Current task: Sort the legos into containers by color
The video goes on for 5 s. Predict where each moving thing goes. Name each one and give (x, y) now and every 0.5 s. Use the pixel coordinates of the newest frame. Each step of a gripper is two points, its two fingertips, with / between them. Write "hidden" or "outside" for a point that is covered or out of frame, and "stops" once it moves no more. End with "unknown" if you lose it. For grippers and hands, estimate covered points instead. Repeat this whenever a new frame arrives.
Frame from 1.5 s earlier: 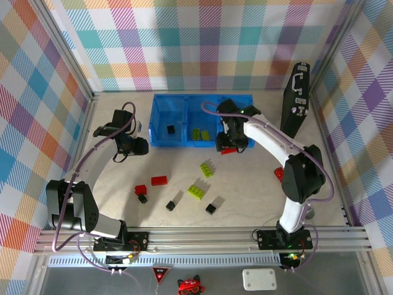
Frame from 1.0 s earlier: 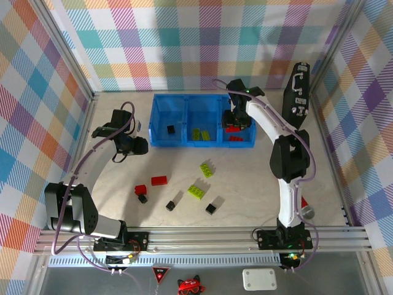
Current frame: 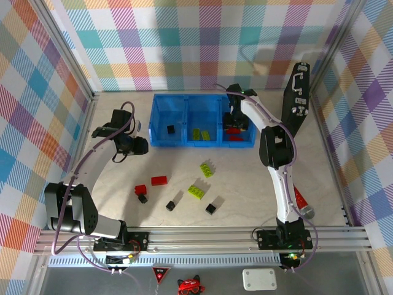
robot's left gripper: (135, 150)/(144, 149) (135, 150)/(144, 149) (135, 150)/(144, 149) (137, 150)/(145, 150) (143, 157)/(152, 155) (137, 178)/(146, 175) (133, 193)/(142, 189) (138, 201)/(145, 197) (140, 200)/(146, 197) (142, 195)/(148, 192) (149, 175)/(155, 173)
robot's right gripper: (228, 129)/(239, 129) (227, 130)/(240, 130) (227, 120)/(242, 120) (230, 120)/(245, 121) (231, 129)/(246, 131) (229, 136)/(244, 137) (229, 139)/(244, 140) (230, 139)/(245, 140) (230, 139)/(246, 140) (232, 142)/(247, 143) (235, 145)/(250, 146)

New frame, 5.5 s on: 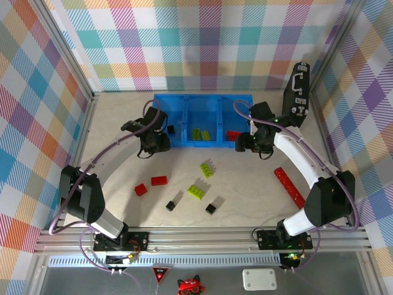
robot's left gripper: (159, 148)/(165, 146) (160, 128)/(166, 128) (161, 123)/(167, 123) (160, 127)/(166, 127) (161, 127)/(168, 126) (157, 122)/(164, 120) (141, 133)/(149, 132) (127, 143)/(135, 141) (130, 142)/(138, 140) stops
robot's right gripper: (239, 148)/(255, 150) (241, 150)/(258, 151) (243, 151)/(259, 152) (244, 151)/(260, 152) (244, 151)/(260, 152) (237, 154)/(253, 155) (226, 160)/(241, 159) (210, 165)/(224, 162) (201, 170)/(214, 167) (201, 172)/(212, 168) (202, 173)/(212, 170)

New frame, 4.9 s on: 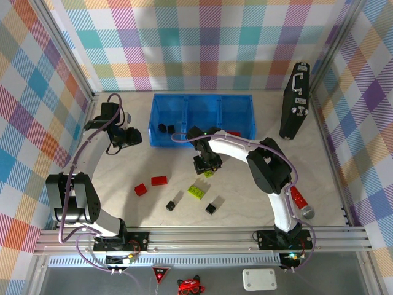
lime green lego brick: (206, 170) (207, 170) (206, 167) (204, 152) (201, 131) (202, 125) (201, 124) (202, 123) hidden (202, 123) (202, 123)
robot's left gripper: (131, 142)/(138, 140) (131, 142)/(138, 140) (131, 142)/(138, 140) (131, 142)/(138, 140) (130, 142)/(138, 139) (131, 142)/(138, 139) (131, 142)/(138, 139) (131, 142)/(138, 140) (131, 142)/(138, 140) (135, 145)/(144, 143) (138, 153)/(148, 151)
robot's right gripper: (202, 173)/(212, 169) (203, 173)/(210, 170) (203, 172)/(210, 170) (196, 154)/(203, 152) (197, 131)/(204, 130) (200, 125)/(206, 124) (199, 121)/(205, 120) (198, 121)/(207, 120) (197, 118)/(206, 117) (198, 139)/(207, 138) (200, 156)/(210, 154)

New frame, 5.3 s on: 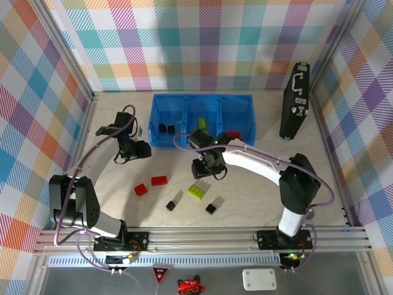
small black lego brick: (211, 209) (211, 209) (211, 209) (211, 209) hidden hidden hidden hidden hidden hidden (161, 135)
robot's right gripper: (198, 175)/(209, 172) (205, 198)/(216, 196) (205, 210)/(218, 206) (205, 212)/(216, 209) (206, 212)/(216, 209) (193, 198)/(202, 194) (173, 168)/(182, 165) (167, 140)/(176, 137) (167, 137)/(175, 133) (165, 134)/(175, 130) (166, 133)/(177, 129)

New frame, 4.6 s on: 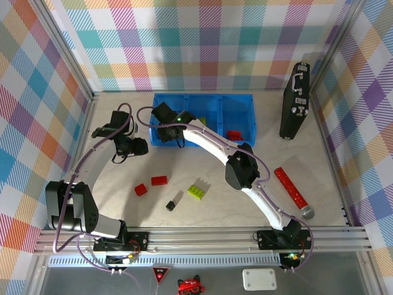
red rectangular lego brick: (159, 181) (159, 181) (159, 181) (159, 181) (159, 181) (159, 181) (165, 176) (175, 167) (191, 149) (202, 134) (204, 130)
robot's left gripper: (133, 152)/(144, 150) (136, 154)/(147, 152) (144, 158)/(156, 156) (149, 169)/(163, 167) (147, 179)/(167, 175) (152, 180)/(168, 178) (153, 181)/(167, 179) (167, 171)/(179, 167) (189, 148)/(196, 139) (204, 138)/(209, 127) (204, 134)/(208, 123)
robot's right gripper: (165, 134)/(176, 130) (167, 131)/(178, 127) (184, 138)/(195, 134) (197, 152)/(208, 149) (199, 159)/(211, 157) (201, 161)/(212, 158) (203, 162)/(215, 160) (207, 163)/(218, 161) (203, 159)/(213, 157) (199, 140)/(208, 139) (202, 133)/(209, 133)

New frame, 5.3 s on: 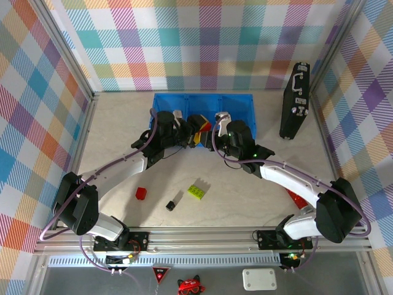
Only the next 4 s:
red rectangular lego brick: (204, 128) (222, 122) hidden (230, 124) (230, 124) (230, 124) (230, 124) hidden (230, 124)
red square lego brick: (141, 194) (141, 194) (141, 194) (141, 194) (141, 194) (141, 194) (141, 194) (146, 186) (158, 165)
robot's left gripper: (204, 134)/(208, 123) (188, 142)/(197, 130) (151, 161)/(168, 155) (128, 185)/(146, 177) (132, 194)/(147, 186) (135, 198)/(148, 191) (135, 197)/(147, 191) (138, 190)/(147, 185) (156, 167)/(162, 160)
robot's right gripper: (202, 133)/(207, 133) (218, 126)/(223, 126) (231, 120)/(236, 121) (229, 122)/(234, 122) (230, 121)/(235, 122) (229, 119)/(236, 120) (232, 110)/(239, 111) (228, 120)/(235, 121) (208, 146)/(214, 148)

